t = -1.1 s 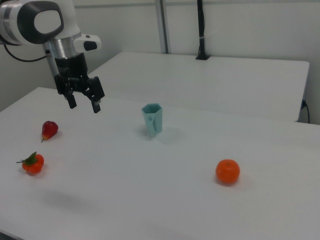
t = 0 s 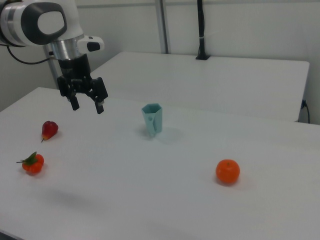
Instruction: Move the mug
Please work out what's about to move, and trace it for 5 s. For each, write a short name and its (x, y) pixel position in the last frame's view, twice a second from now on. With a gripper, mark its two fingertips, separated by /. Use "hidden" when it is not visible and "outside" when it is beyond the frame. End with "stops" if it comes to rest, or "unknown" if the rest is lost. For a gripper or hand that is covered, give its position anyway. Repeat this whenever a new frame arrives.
light teal hexagonal mug: (153, 119) (153, 119) (153, 119) (153, 119) (153, 119) (153, 119) (152, 119) (152, 119) (151, 113) (150, 107) (134, 123)
gripper: (101, 112)/(78, 110) (105, 111)/(82, 109) (127, 106)/(104, 104) (152, 113)/(132, 111) (161, 122)/(141, 120) (159, 127)/(140, 126) (154, 126)/(140, 125) (151, 129)/(144, 128) (150, 128)/(145, 127) (149, 118)/(144, 118) (130, 124)/(126, 123)

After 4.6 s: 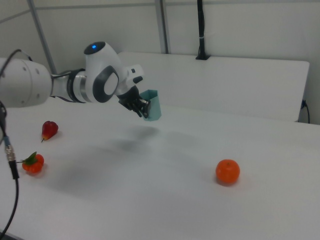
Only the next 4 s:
light teal hexagonal mug: (150, 106) (130, 127) (112, 146) (109, 151) (107, 156) stops
gripper: (147, 117)/(142, 116) (126, 130)/(121, 129) (104, 160)/(100, 159) (102, 164)/(97, 162) (103, 166)/(99, 165) (100, 174)/(92, 172) (104, 164)/(88, 160) (102, 122)/(83, 119) (97, 96)/(77, 92)

